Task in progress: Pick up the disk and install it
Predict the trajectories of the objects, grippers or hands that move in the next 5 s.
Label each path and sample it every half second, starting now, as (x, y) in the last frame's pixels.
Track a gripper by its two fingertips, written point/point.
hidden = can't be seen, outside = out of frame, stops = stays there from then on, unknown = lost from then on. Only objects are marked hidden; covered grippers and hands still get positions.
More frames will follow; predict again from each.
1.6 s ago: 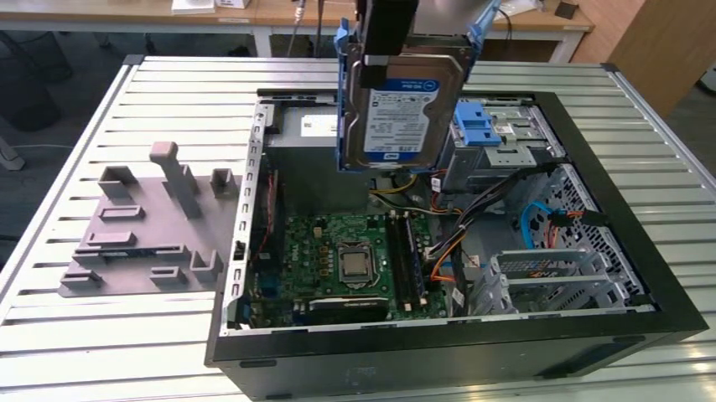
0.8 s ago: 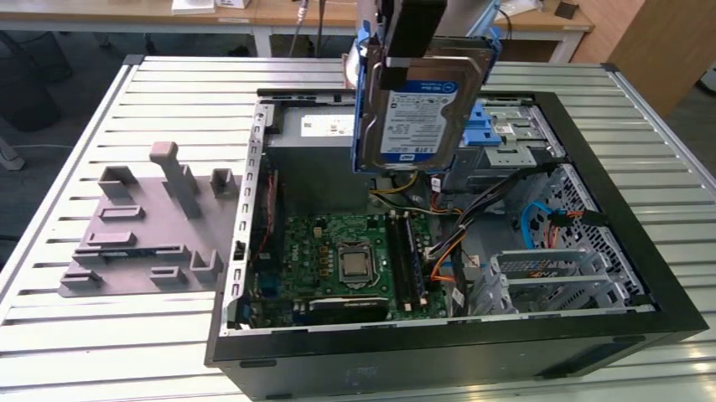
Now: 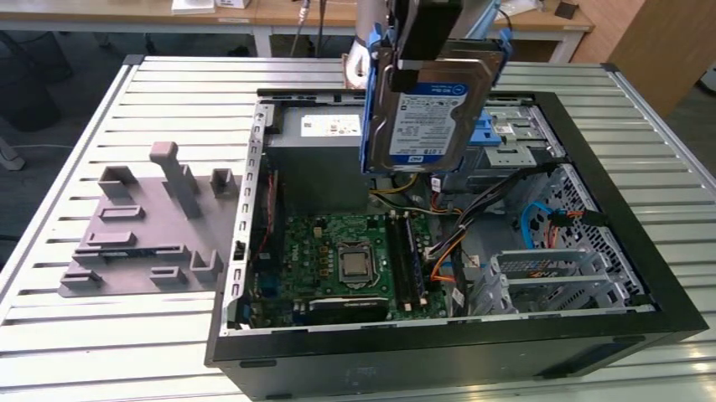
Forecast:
hard disk in blue caddy: (431, 108) (435, 115) (439, 122) (442, 129) (446, 136) (450, 150) (460, 159) (471, 166) (481, 171) (487, 180) (495, 191)
gripper: (396, 73)/(400, 91) (398, 80)/(402, 99) (399, 88)/(404, 107) (406, 92)/(411, 111) (412, 99)/(417, 119) (415, 113)/(420, 134) (421, 125)/(427, 148) (438, 129)/(445, 152) (446, 135)/(454, 158) (450, 144)/(458, 169) (456, 156)/(464, 182)

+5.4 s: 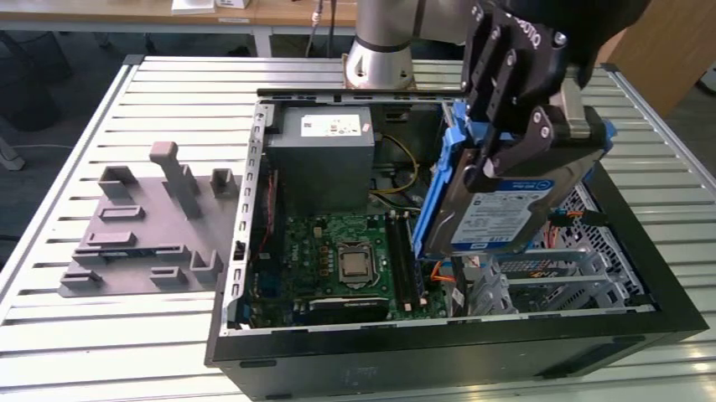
hard disk in blue caddy: (505, 194) (517, 197) (527, 201) (533, 205) (541, 207) (548, 207) (555, 208) (559, 208) (567, 208) (576, 209) (586, 209)
gripper: (468, 160)/(477, 186) (488, 161)/(499, 187) (496, 164)/(507, 190) (500, 171)/(512, 198) (509, 171)/(521, 198) (519, 171)/(532, 198) (524, 171)/(537, 198) (529, 171)/(542, 198) (535, 171)/(548, 198) (548, 172)/(562, 198) (558, 172)/(573, 199)

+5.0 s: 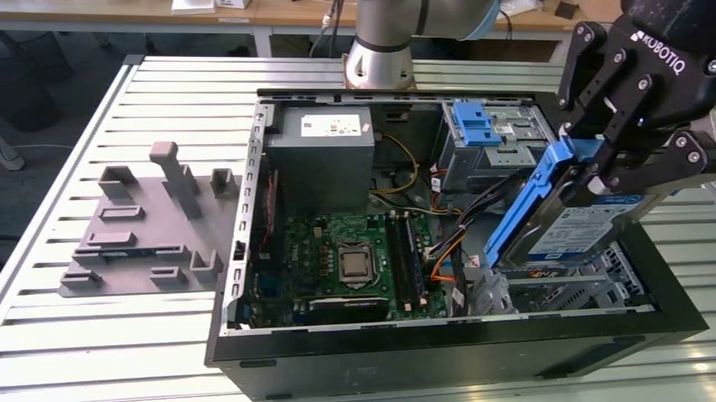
hard disk in blue caddy: (586, 209) (595, 210) (599, 212) (599, 215) (597, 219) (595, 222) (593, 224) (591, 226) (589, 228) stops
gripper: (558, 172)/(573, 199) (571, 173)/(587, 199) (574, 175)/(589, 201) (574, 178)/(589, 205) (575, 181)/(590, 207) (574, 185)/(588, 212) (571, 189)/(586, 215) (568, 193)/(582, 219) stops

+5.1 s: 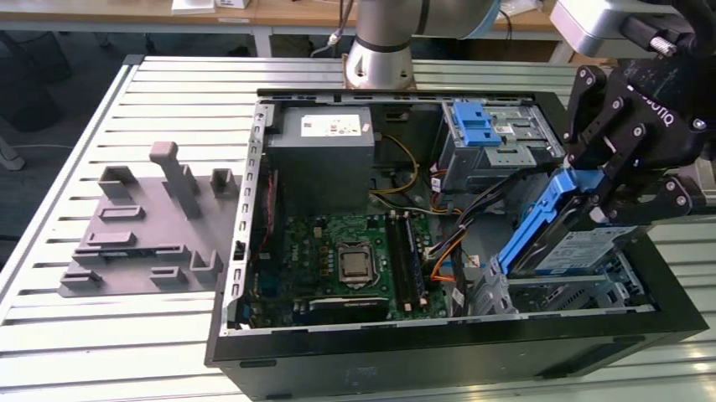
hard disk in blue caddy: (586, 231) (565, 253) (544, 276) (536, 285) stops
gripper: (565, 198)/(579, 224) (564, 200)/(577, 226) (561, 198)/(578, 231) (559, 201)/(576, 233) (560, 211)/(569, 229) (561, 223)/(561, 224) (558, 227)/(558, 227) (555, 230)/(556, 231) (553, 233)/(554, 233) stops

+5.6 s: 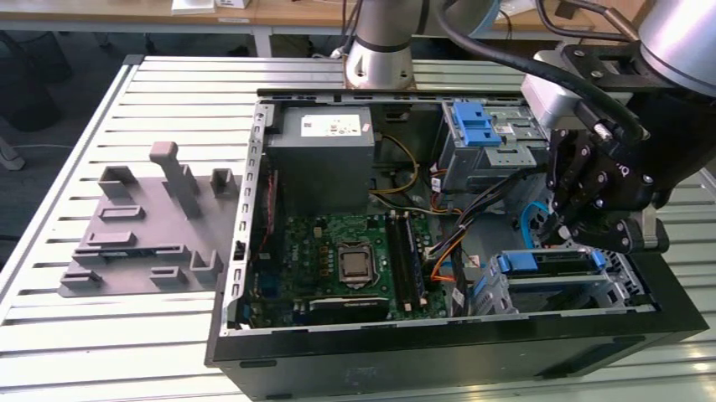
gripper: (552, 238)/(552, 238) (557, 238)/(557, 238) (569, 237)/(569, 238) (578, 233)/(578, 233) (585, 228)/(585, 229) (584, 228)/(584, 229) (586, 225)/(586, 225) (592, 221)/(592, 222) (594, 215)/(594, 216) (595, 211)/(595, 212) (590, 204)/(596, 215)

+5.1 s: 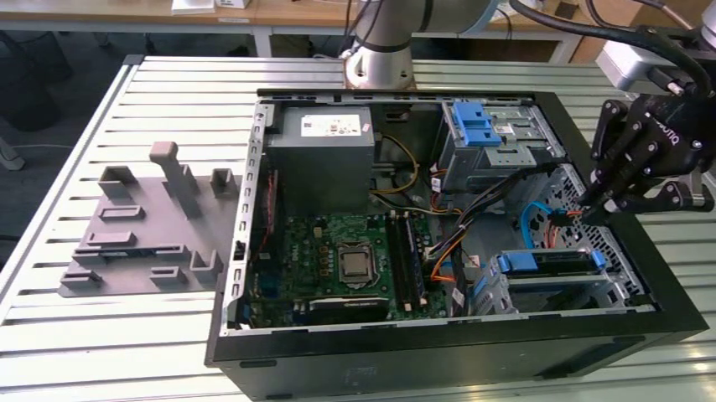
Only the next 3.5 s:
gripper: (590, 204)/(595, 215) (587, 201)/(596, 217) (586, 204)/(595, 220) (589, 211)/(593, 219) (584, 213)/(586, 217) (582, 213)/(584, 218) (580, 215)/(583, 220) (581, 222)/(583, 227)

